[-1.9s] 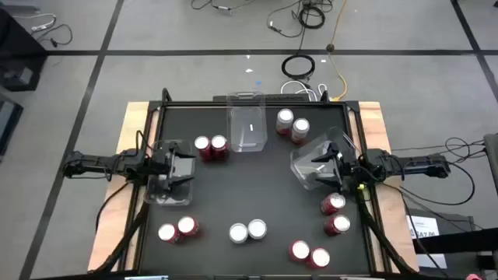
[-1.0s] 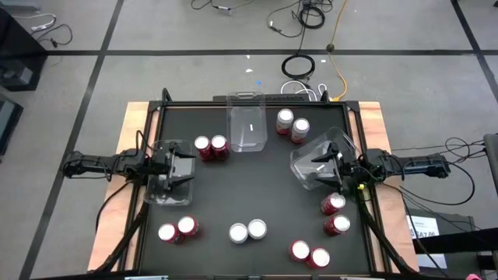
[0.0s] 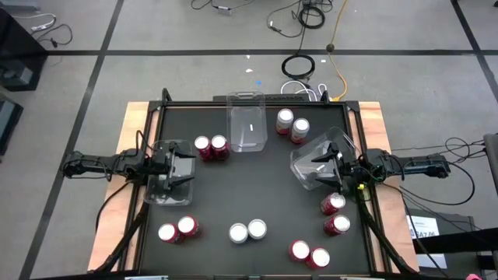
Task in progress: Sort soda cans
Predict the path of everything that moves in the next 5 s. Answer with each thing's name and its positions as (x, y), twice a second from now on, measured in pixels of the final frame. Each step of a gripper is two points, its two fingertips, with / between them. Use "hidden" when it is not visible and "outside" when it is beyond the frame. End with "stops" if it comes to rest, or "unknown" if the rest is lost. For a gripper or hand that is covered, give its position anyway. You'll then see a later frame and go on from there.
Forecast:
robot's left gripper: (197, 158)/(194, 178) (197, 158)/(194, 178) (197, 158)/(194, 178) (195, 152)/(194, 168) (186, 134)/(189, 147) (177, 123)/(186, 137) (182, 132)/(192, 147) (193, 135)/(202, 152) (195, 134)/(205, 150) stops

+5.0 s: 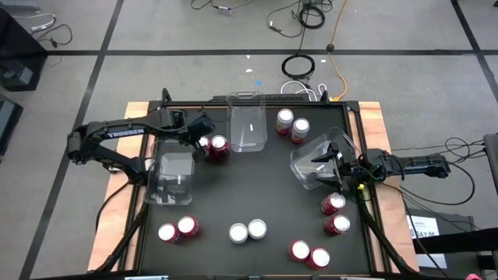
dark red soda can: (204, 149) (204, 149) (204, 149) (204, 149) (205, 149) (205, 149) (205, 148) (205, 140) (202, 133) (191, 131) (180, 135)
robot's left gripper: (197, 133)/(206, 149) (197, 129)/(206, 146) (197, 130)/(206, 146) (197, 132)/(207, 148) (198, 137)/(208, 152) (198, 138)/(206, 151) (196, 135)/(204, 149) (196, 125)/(205, 139) (192, 122)/(202, 136) (180, 121)/(191, 134) (169, 127)/(179, 140)

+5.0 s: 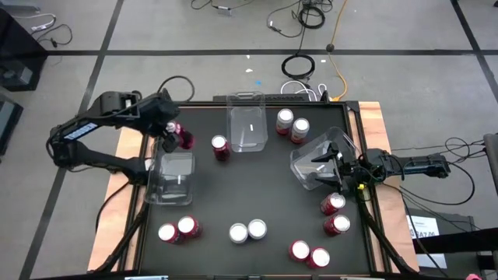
dark red soda can: (180, 135) (170, 156) (171, 161) (172, 161) (183, 157) stops
robot's left gripper: (169, 127)/(179, 140) (158, 148)/(170, 158) (157, 149)/(170, 158) (160, 148)/(172, 158) (173, 148)/(184, 159) (175, 150)/(185, 161) (178, 149)/(188, 160) (178, 148)/(188, 159) (177, 148)/(189, 160) (178, 152)/(190, 165) (173, 147)/(186, 161)

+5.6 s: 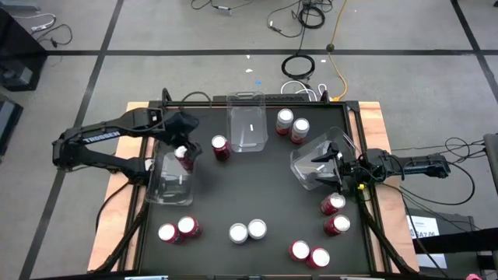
dark red soda can: (220, 148) (220, 148) (220, 148) (220, 148) (220, 148) (217, 147) (187, 140) (169, 136) (164, 141) (163, 151) (170, 158)
robot's left gripper: (191, 139)/(203, 151) (213, 134)/(223, 149) (214, 134)/(220, 152) (217, 139)/(222, 156) (219, 140)/(224, 154) (215, 137)/(220, 150) (174, 132)/(185, 143) (157, 129)/(171, 137) (151, 137)/(166, 139) (149, 148)/(165, 150) (160, 152)/(175, 154)

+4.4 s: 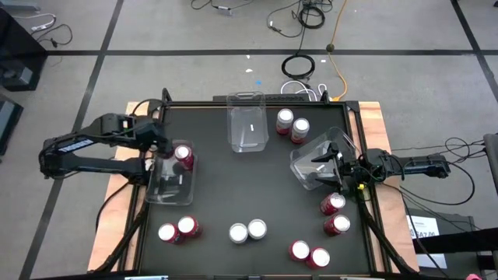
dark red soda can: (161, 149) (169, 158) (171, 158) (174, 156) stops
robot's left gripper: (150, 144)/(166, 146) (159, 152)/(174, 154) (160, 152)/(176, 154) (164, 149)/(180, 150) (164, 148)/(180, 150) (164, 147)/(182, 150) (164, 141)/(181, 147) (167, 148)/(181, 158) (166, 166)/(177, 179) (171, 173)/(175, 192) (167, 177)/(166, 198)

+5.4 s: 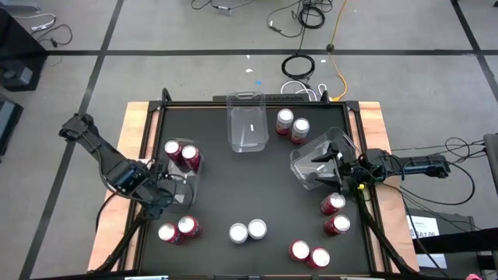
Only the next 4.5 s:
dark red soda can: (192, 159) (192, 159) (192, 159) (192, 159) (192, 159) (192, 159) (191, 156) (190, 148) (192, 140) (194, 136)
dark red soda can: (175, 153) (175, 153) (175, 153) (175, 153) (175, 153) (175, 153) (174, 152) (173, 146) (175, 139) (177, 135)
clear plastic bin: (176, 172) (176, 172) (176, 172) (176, 172) (176, 172) (176, 172) (177, 170) (179, 163) (182, 156) (184, 152)
robot's left gripper: (170, 186)/(168, 207) (171, 190)/(167, 211) (172, 194)/(169, 209) (174, 198)/(171, 209) (173, 201)/(172, 206) (173, 204)/(173, 204) (176, 201)/(176, 201) (181, 193)/(181, 193) (185, 183)/(185, 183) (190, 179)/(190, 179)

